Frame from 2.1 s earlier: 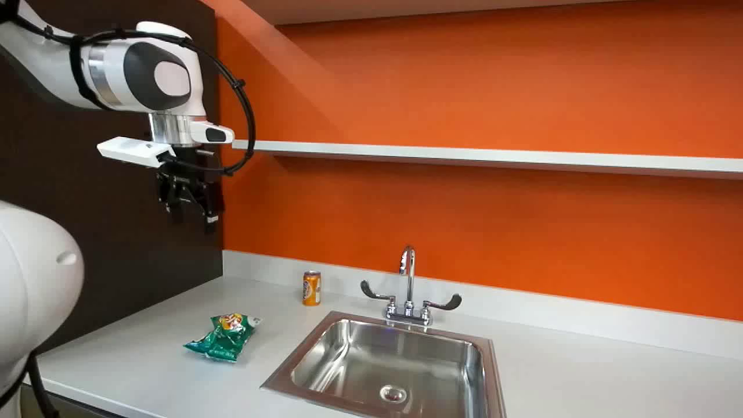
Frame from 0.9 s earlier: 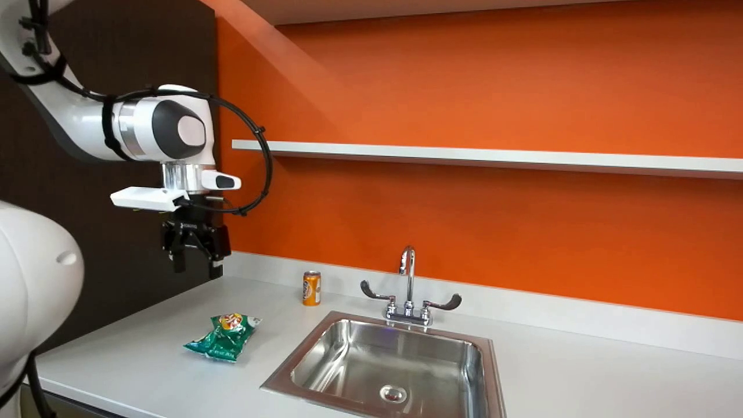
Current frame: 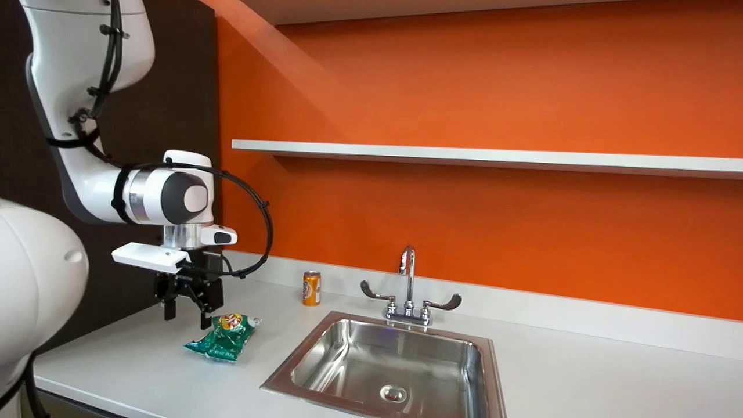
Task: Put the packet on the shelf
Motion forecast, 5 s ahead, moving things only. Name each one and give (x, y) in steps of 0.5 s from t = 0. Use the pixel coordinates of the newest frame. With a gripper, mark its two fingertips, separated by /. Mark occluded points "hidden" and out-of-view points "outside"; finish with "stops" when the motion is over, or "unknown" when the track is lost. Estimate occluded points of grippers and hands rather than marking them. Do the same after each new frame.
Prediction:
green chip packet: (225, 337) (225, 337) (225, 337) (225, 337) (225, 337) (225, 337) (226, 335) (229, 331) (223, 292) (217, 251) (216, 195)
gripper: (207, 326)/(172, 319) (209, 332)/(174, 325) (224, 330)/(189, 325) (230, 331)/(196, 326) (235, 332)/(201, 328) (230, 337)/(213, 335) (225, 333)/(223, 333) (227, 328)/(227, 328) (226, 299)/(225, 299) (216, 255)/(215, 255) (210, 193)/(209, 193)

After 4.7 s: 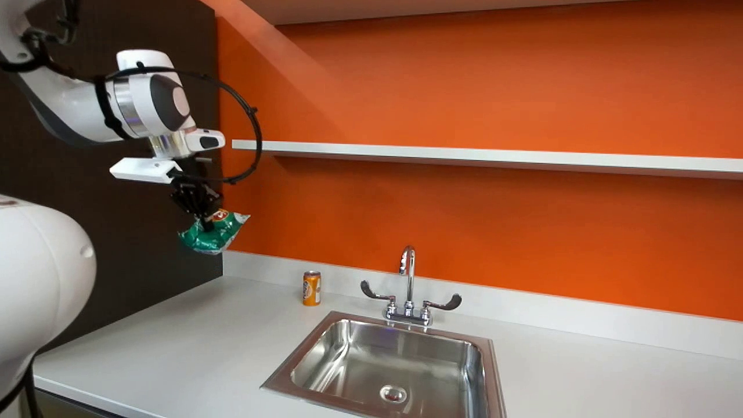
green chip packet: (214, 231) (218, 163) (239, 108) (267, 99) (285, 111) (293, 124) (297, 130) stops
gripper: (211, 228)/(210, 228) (213, 161)/(212, 161) (236, 105)/(235, 105) (264, 97)/(264, 97) (282, 111)/(281, 111) (291, 122)/(290, 122) (300, 127)/(291, 127) (301, 115)/(283, 115) (293, 98)/(275, 98) (269, 100)/(253, 100) (241, 124)/(229, 126)

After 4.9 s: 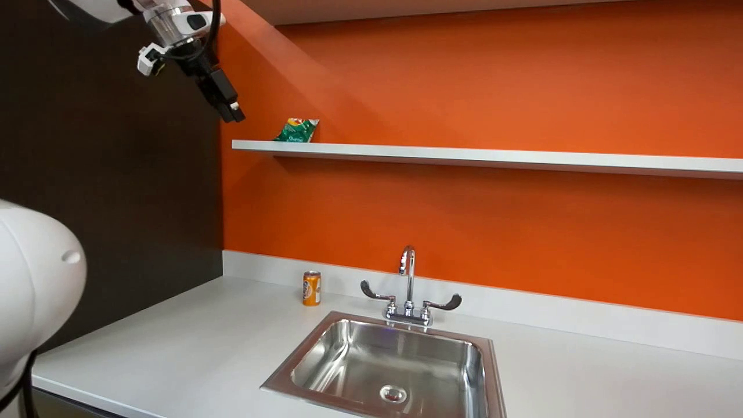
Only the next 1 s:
gripper: (244, 119)/(232, 120) (226, 171)/(207, 170) (234, 220)/(202, 215)

